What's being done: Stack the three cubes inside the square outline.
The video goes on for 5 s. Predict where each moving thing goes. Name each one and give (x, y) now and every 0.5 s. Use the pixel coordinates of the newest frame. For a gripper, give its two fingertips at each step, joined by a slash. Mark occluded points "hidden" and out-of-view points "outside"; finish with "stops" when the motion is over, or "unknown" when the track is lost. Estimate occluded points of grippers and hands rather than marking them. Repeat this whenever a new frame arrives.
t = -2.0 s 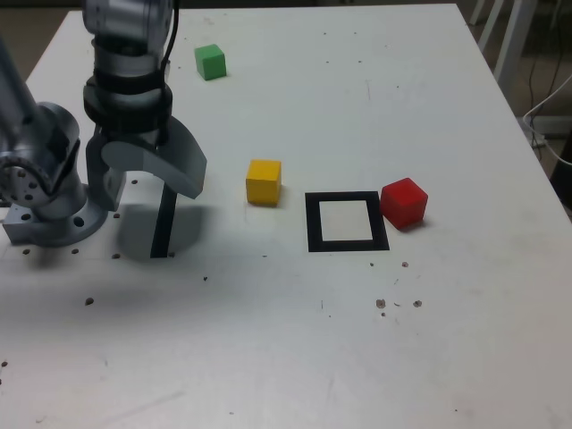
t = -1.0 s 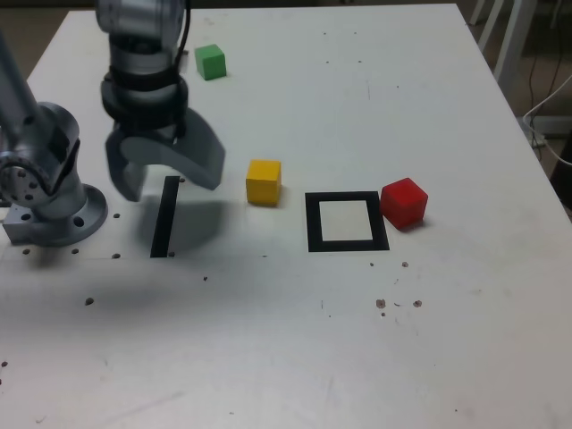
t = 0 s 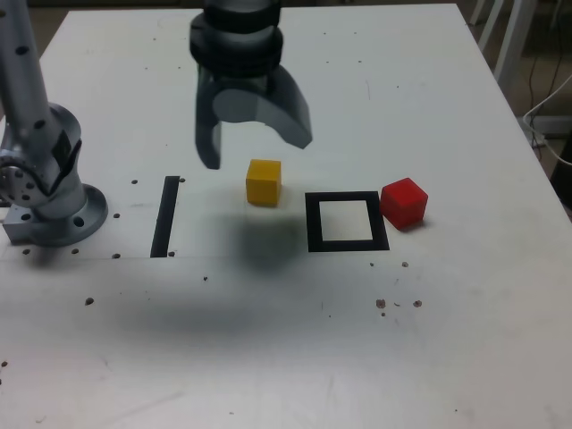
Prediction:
red cube: (404, 203) (404, 203) (404, 203) (404, 203) (404, 203) (404, 203) (401, 203) (388, 201) (365, 194) (341, 186) (336, 194)
gripper: (301, 161)/(220, 154) (361, 159)/(281, 156) (401, 170)/(325, 173) (423, 183)/(353, 187) (433, 195)/(367, 198) (431, 204)/(373, 206) (398, 217)/(375, 217) (394, 216)/(373, 216) (377, 197)/(355, 196) (346, 196)/(322, 191) (339, 209)/(315, 204)

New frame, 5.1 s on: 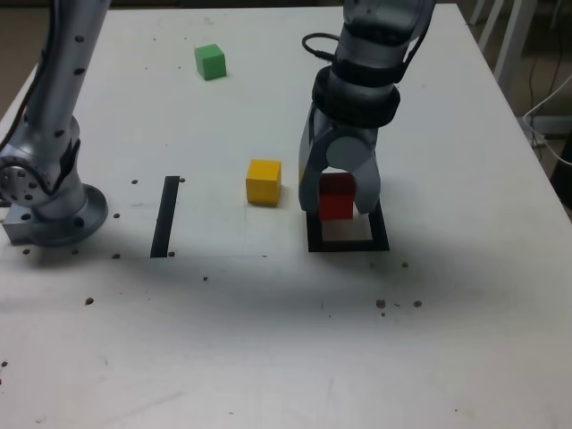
red cube: (336, 197) (341, 203) (342, 209) stops
yellow cube: (264, 182) (264, 182) (264, 182) (264, 182) (264, 182) (264, 182) (264, 182) (263, 182) (266, 182) (287, 178) (307, 174)
gripper: (342, 209)/(318, 205) (348, 215)/(324, 211) (351, 222)/(326, 217) (387, 232)/(315, 217) (366, 175)/(291, 168) (310, 175)/(238, 164) (293, 184)/(224, 171) (274, 199)/(225, 187) (262, 198)/(241, 193) (262, 191)/(241, 187) (298, 167)/(274, 162)

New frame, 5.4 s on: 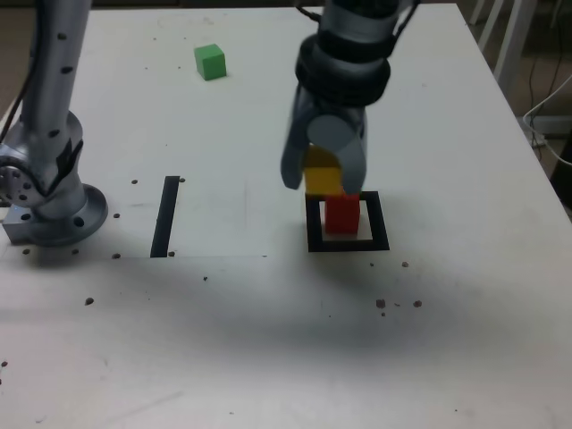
yellow cube: (324, 171) (337, 181) (339, 184) (342, 189) stops
gripper: (329, 186)/(306, 180) (343, 195)/(320, 190) (343, 198)/(320, 193) (393, 213)/(317, 193) (378, 170)/(300, 155) (323, 104)/(251, 94) (264, 80)/(200, 72) (247, 73)/(190, 67) (243, 66)/(188, 59) (239, 63)/(186, 55) (236, 72)/(186, 63)

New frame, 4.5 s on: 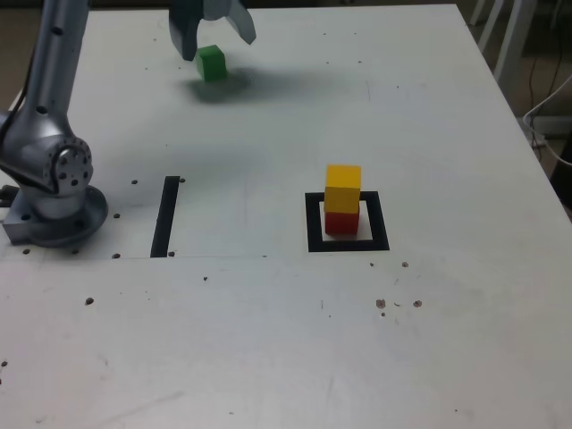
green cube: (210, 63) (210, 63) (210, 63) (207, 64) (203, 66) (212, 64) (230, 60) (248, 56) (276, 78) (303, 97) (320, 116)
gripper: (239, 63)/(186, 55) (236, 72)/(186, 63) (228, 78)/(187, 71) (208, 82)/(189, 78) (205, 81)/(189, 77) (210, 80)/(193, 76) (234, 72)/(216, 68) (251, 76)/(231, 71) (281, 99)/(259, 93) (308, 119)/(285, 112) (328, 140)/(306, 133)

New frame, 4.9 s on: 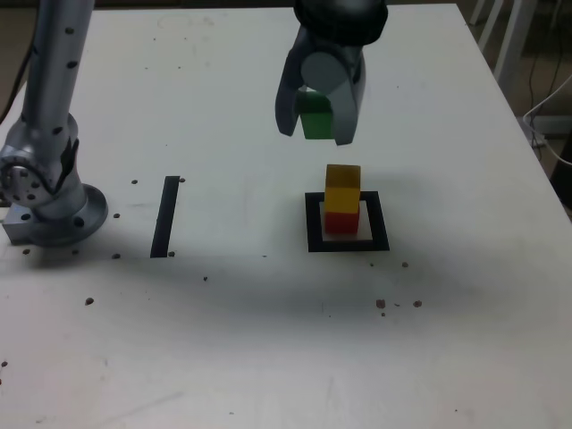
green cube: (318, 114) (326, 123) (331, 136) (336, 149) (342, 159) (346, 163) stops
gripper: (323, 138)/(301, 130) (332, 147)/(309, 139) (337, 163)/(313, 154) (337, 174)/(314, 165) (379, 195)/(317, 170) (394, 199)/(315, 166) (385, 161)/(302, 133) (285, 139)/(203, 111) (218, 162)/(139, 134) (214, 190)/(137, 169) (207, 205)/(131, 188)

